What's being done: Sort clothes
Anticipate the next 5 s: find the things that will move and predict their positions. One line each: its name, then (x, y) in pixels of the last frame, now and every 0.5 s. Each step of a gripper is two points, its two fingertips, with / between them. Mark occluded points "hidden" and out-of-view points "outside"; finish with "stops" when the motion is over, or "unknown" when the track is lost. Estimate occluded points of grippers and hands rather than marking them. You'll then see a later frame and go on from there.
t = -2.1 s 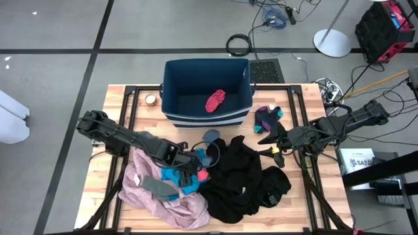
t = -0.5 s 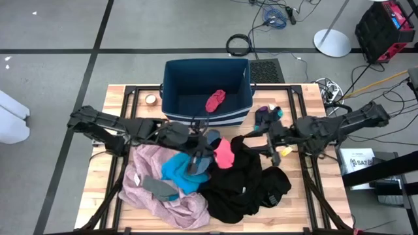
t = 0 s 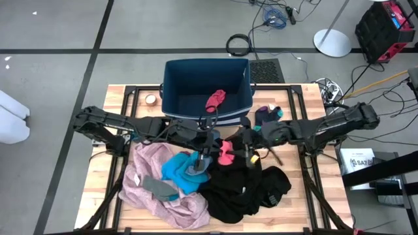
bright pink sock: (226, 153) (225, 151) (233, 127) (224, 96) (216, 77) (218, 87) (222, 103) (220, 108) (219, 114) stops
robot's left gripper: (224, 149)/(224, 150) (218, 150)/(217, 151) (203, 144)/(203, 148) (200, 136)/(200, 139) (201, 138)/(202, 141) (204, 139)/(205, 142) (211, 137)/(212, 141) (213, 142)/(213, 146) (201, 150)/(201, 153) (197, 151)/(197, 153) (197, 153)/(198, 157)
robot's right gripper: (225, 152)/(224, 141) (225, 147)/(225, 146) (234, 120)/(234, 120) (228, 69)/(228, 69) (218, 74)/(218, 74) (220, 81)/(221, 79) (231, 83)/(233, 76) (275, 86)/(276, 78) (277, 109)/(278, 102) (256, 129)/(256, 123) (259, 131)/(261, 125)

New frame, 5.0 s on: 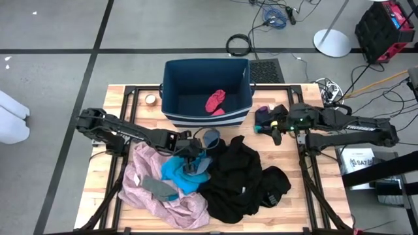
dark sock with teal and purple patches: (272, 118) (272, 118) (272, 118) hidden hidden (271, 96) (250, 80) (219, 84) (222, 92) (223, 103) (223, 106)
robot's left gripper: (197, 153)/(198, 157) (201, 153)/(201, 157) (201, 153)/(201, 157) (201, 153)/(201, 157) (201, 153)/(202, 157) (205, 153)/(206, 157) (219, 152)/(219, 156) (217, 153)/(217, 157) (217, 155)/(217, 159) (217, 155)/(217, 159) (214, 159)/(214, 163)
robot's right gripper: (259, 131)/(261, 125) (264, 129)/(270, 126) (262, 126)/(268, 123) (264, 125)/(267, 123) (269, 123)/(269, 123) (276, 93)/(276, 93) (242, 79)/(242, 79) (217, 80)/(217, 80) (220, 83)/(222, 80) (232, 79)/(237, 73) (268, 85)/(274, 81)

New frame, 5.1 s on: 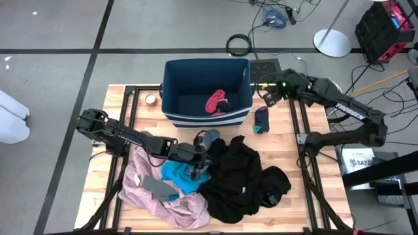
dark sock with teal and purple patches: (261, 120) (261, 120) (261, 120) (261, 120) (261, 120) (263, 117) (264, 98) (251, 81) (226, 90) (222, 94) (221, 98)
robot's right gripper: (271, 91)/(277, 87) (266, 116)/(271, 113) (261, 125)/(268, 118) (258, 132)/(264, 125) (263, 132)/(267, 129) (268, 130)/(268, 129) (263, 102)/(263, 102) (248, 83)/(248, 83) (224, 93)/(224, 93) (221, 95)/(222, 94) (220, 97)/(223, 92)

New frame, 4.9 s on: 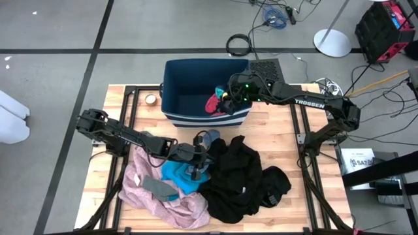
dark sock with teal and purple patches: (221, 96) (221, 108) stops
turquoise cloth: (184, 172) (184, 172) (184, 172) (184, 172) (184, 172) (184, 172) (184, 172) (184, 172) (185, 172) (187, 172) (193, 170)
blue-gray sock: (199, 165) (199, 165) (199, 165) (199, 165) (199, 165) (199, 165) (199, 165) (199, 165) (200, 168) (202, 174) (203, 176)
robot's left gripper: (214, 159)/(214, 163) (214, 159)/(214, 163) (213, 161)/(212, 165) (198, 173)/(197, 177) (195, 172)/(194, 176) (197, 156)/(197, 160) (197, 152)/(198, 159) (198, 152)/(199, 159) (204, 160)/(204, 160) (212, 156)/(212, 156) (214, 154)/(214, 154)
robot's right gripper: (220, 97)/(223, 93) (221, 93)/(225, 86) (239, 128)/(240, 119) (239, 160)/(239, 151) (238, 162)/(238, 153) (238, 161)/(238, 153) (238, 161)/(238, 153) (238, 161)/(238, 153) (238, 162)/(238, 153) (236, 164)/(236, 156) (231, 167)/(230, 158)

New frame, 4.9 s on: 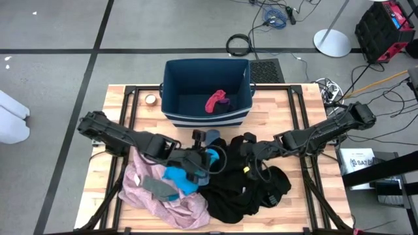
turquoise cloth: (190, 171) (203, 166) (209, 162) (210, 158) (217, 153) (233, 136) (238, 107) (222, 79) (207, 75) (210, 82) (217, 89)
robot's left gripper: (213, 154)/(213, 155) (218, 147)/(218, 147) (222, 141)/(222, 141) (225, 142)/(225, 143) (212, 142)/(212, 143) (189, 141)/(189, 149) (182, 148)/(183, 155) (188, 154)/(189, 161) stops
robot's right gripper: (233, 165)/(233, 156) (225, 169)/(222, 159) (217, 159)/(216, 149) (210, 148)/(210, 146) (220, 140)/(220, 140) (240, 123)/(240, 123) (249, 90)/(249, 90) (227, 54)/(227, 54) (206, 60)/(206, 60) (219, 72)/(219, 70) (226, 81)/(229, 74)

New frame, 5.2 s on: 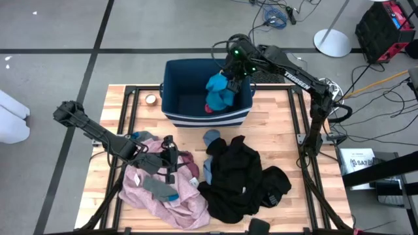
robot's left gripper: (189, 156)/(189, 163) (193, 163)/(193, 170) (195, 163)/(194, 169) (198, 163)/(197, 170) (197, 162)/(196, 169) (195, 161)/(194, 167) (196, 161)/(195, 168) (205, 160)/(206, 166) (210, 160)/(213, 164) (212, 158)/(214, 162) (212, 159)/(212, 160)
robot's right gripper: (227, 80)/(230, 72) (235, 112)/(236, 102) (240, 150)/(239, 139) (227, 164)/(227, 155) (226, 159)/(227, 152) (258, 150)/(258, 150) (282, 137)/(282, 137) (264, 151)/(268, 143) stops

